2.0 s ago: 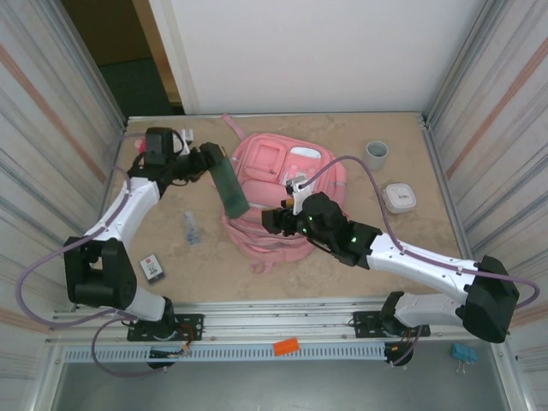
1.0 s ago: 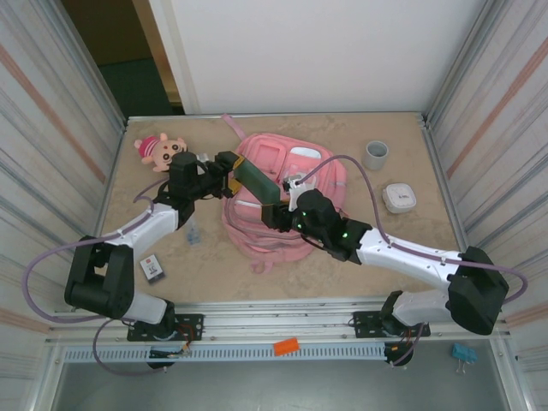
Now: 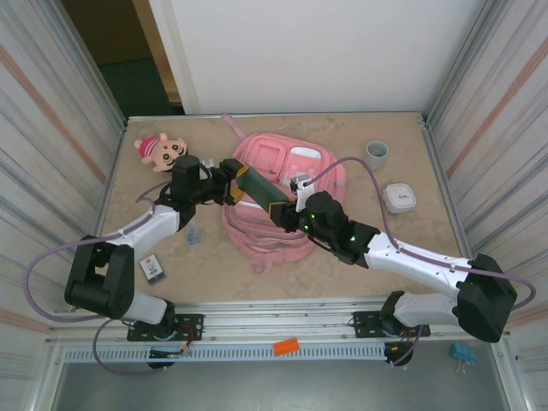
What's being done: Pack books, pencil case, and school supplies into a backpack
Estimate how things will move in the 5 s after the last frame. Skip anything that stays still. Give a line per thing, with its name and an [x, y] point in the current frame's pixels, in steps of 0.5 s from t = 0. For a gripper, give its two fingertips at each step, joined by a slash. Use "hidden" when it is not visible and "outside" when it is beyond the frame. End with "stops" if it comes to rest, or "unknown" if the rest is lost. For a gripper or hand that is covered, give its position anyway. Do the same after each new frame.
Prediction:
pink backpack: [283, 198] [283, 198] [283, 198] [283, 198] [285, 194] [278, 197] [265, 200] [271, 197] stops
dark green flat case: [263, 189] [283, 187] [319, 187] [328, 191] [329, 193] [341, 196] [334, 200] [304, 200] [284, 198] [264, 197] [248, 196]
robot's left gripper: [246, 186]/[248, 168] [237, 175]/[249, 161] [255, 192]/[268, 215] [265, 202]/[265, 228] [268, 212]/[268, 218] [264, 180]/[265, 180] [260, 177]/[260, 177] [272, 160]/[273, 161] [274, 160]/[274, 160] [274, 158]/[274, 159] [268, 154]/[269, 154]
robot's right gripper: [272, 202]/[280, 200] [294, 200]/[301, 199] [333, 201]/[339, 203] [337, 204]/[343, 207] [338, 205]/[344, 208] [353, 208]/[358, 211] [347, 211]/[352, 214] [316, 206]/[320, 210] [270, 204]/[274, 208] [250, 186]/[254, 192] [258, 188]/[269, 201]

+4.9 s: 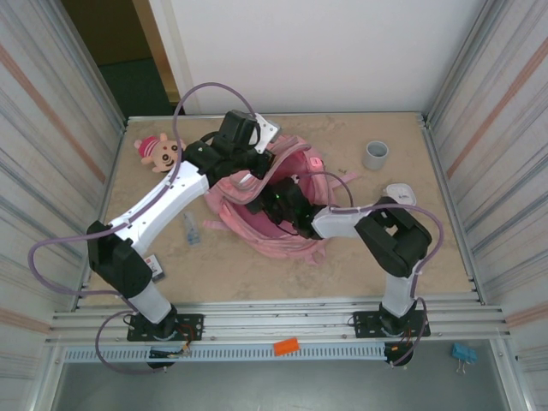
pink backpack: [271, 196] [271, 196] [271, 196] [271, 196] [271, 197] [271, 199] [269, 204] [268, 208] stops
dark green flat case: [247, 195] [249, 197] [249, 197] [249, 197] [248, 198] [246, 200] [244, 205] [242, 209] stops
robot's left gripper: [270, 155]/[270, 155] [263, 153]/[264, 153] [264, 154]/[264, 154] [263, 153]/[264, 153] [260, 155]/[261, 155] [261, 162]/[261, 162] [264, 177]/[264, 177] [267, 189]/[267, 189] [271, 192]/[272, 192] [272, 189]/[272, 190] [270, 187]/[273, 190]
robot's right gripper: [254, 189]/[264, 201] [279, 183]/[296, 194] [376, 182]/[400, 194] [391, 193]/[420, 204] [389, 178]/[418, 188] [384, 181]/[414, 190] [382, 171]/[411, 181] [357, 165]/[383, 173] [331, 168]/[355, 169] [312, 186]/[333, 191] [287, 173]/[295, 181]

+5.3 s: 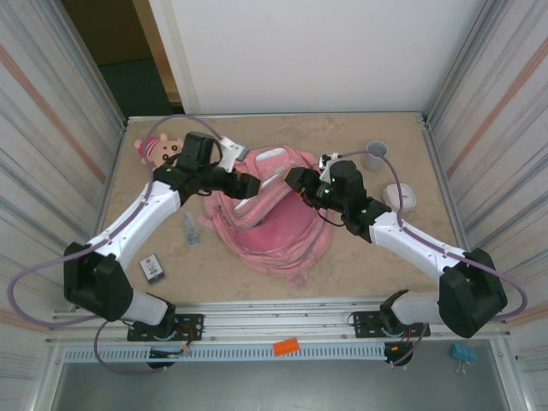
small clear plastic stationery pack: [191, 228] [191, 228] [197, 210] [203, 192] [219, 183] [250, 189] [280, 196] [310, 199] [328, 198] [308, 197] [288, 196]
robot's left gripper: [246, 177]/[261, 185] [185, 209]/[208, 202] [183, 237]/[202, 229] [185, 230]/[195, 226] [218, 189]/[227, 194] [246, 205]/[249, 217] [252, 203]/[255, 221] [277, 223]/[278, 246] [276, 223]/[277, 223] [269, 179]/[269, 180] [271, 176]/[272, 176]
robot's right gripper: [287, 172]/[294, 180] [286, 173]/[293, 181] [286, 175]/[295, 184] [293, 179]/[307, 188] [294, 190]/[312, 195] [262, 199]/[276, 199] [274, 199]/[278, 199] [339, 193]/[343, 194] [352, 196]/[357, 198] [335, 200]/[339, 202] [305, 199]/[307, 201]

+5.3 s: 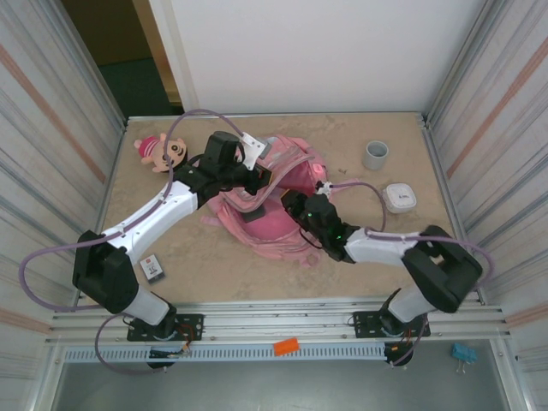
pink backpack: [271, 198] [271, 198] [271, 198] [271, 198] [271, 198] [272, 198] [272, 198] [270, 196] [269, 193] [268, 190] [267, 187]
robot's left gripper: [272, 173]/[272, 173] [273, 173]/[273, 173] [273, 171]/[273, 171] [272, 171]/[273, 171] [271, 176]/[272, 177] [261, 182]/[274, 193] [216, 192]/[232, 192] [210, 199]/[226, 197] [208, 192]/[224, 196] [213, 194]/[227, 197] [214, 191]/[228, 190]
robot's right gripper: [287, 191]/[289, 194] [266, 181]/[269, 185] [277, 180]/[279, 184] [279, 183]/[289, 195] [305, 180]/[320, 192] [327, 184]/[348, 191] [287, 220]/[301, 199] [285, 237]/[286, 214] [277, 212]/[277, 212] [281, 199]/[282, 190] [276, 214]/[275, 195]

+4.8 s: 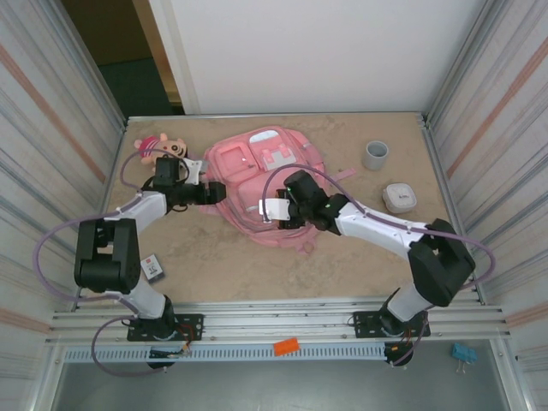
pink backpack: [267, 187] [267, 187] [267, 187] [267, 187] [267, 187] [269, 187] [271, 187] [273, 187] [275, 187] [280, 192] [286, 199]
robot's left gripper: [212, 191]/[227, 191] [216, 191]/[229, 189] [215, 188]/[228, 186] [215, 189]/[228, 185] [216, 191]/[228, 188] [226, 199]/[233, 195] [231, 200]/[231, 200] [234, 203]/[234, 203] [259, 224]/[259, 224] [265, 226]/[267, 243] [259, 193]/[261, 221]
robot's right gripper: [279, 214]/[279, 195] [273, 209]/[273, 199] [274, 217]/[272, 199] [277, 217]/[275, 198] [275, 206]/[275, 206] [281, 199]/[281, 199] [286, 197]/[286, 196] [286, 196]/[286, 195] [289, 192]/[289, 192] [290, 197]/[290, 197] [292, 206]/[292, 206]

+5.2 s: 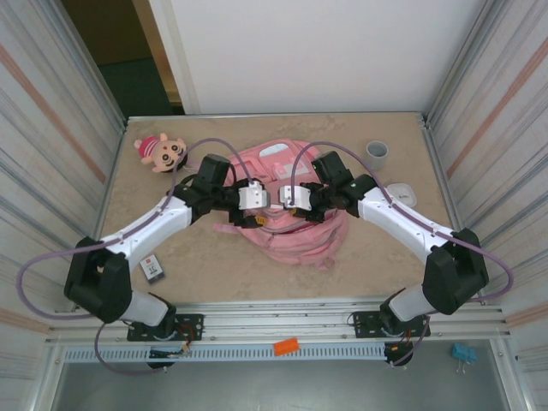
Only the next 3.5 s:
pink backpack: [288, 201] [292, 201] [283, 205] [271, 207] [260, 198] [244, 191] stops
robot's left gripper: [267, 193]/[267, 218] [277, 212]/[277, 213] [274, 215]/[275, 216] [264, 223]/[265, 224] [265, 214]/[266, 215] [255, 202]/[256, 203] stops
robot's right gripper: [292, 207]/[292, 206] [297, 203]/[297, 202] [294, 204]/[294, 203] [290, 198]/[292, 185] [299, 188]/[306, 177] [303, 203]/[309, 199] [286, 221]/[294, 219] [268, 212]/[277, 210]

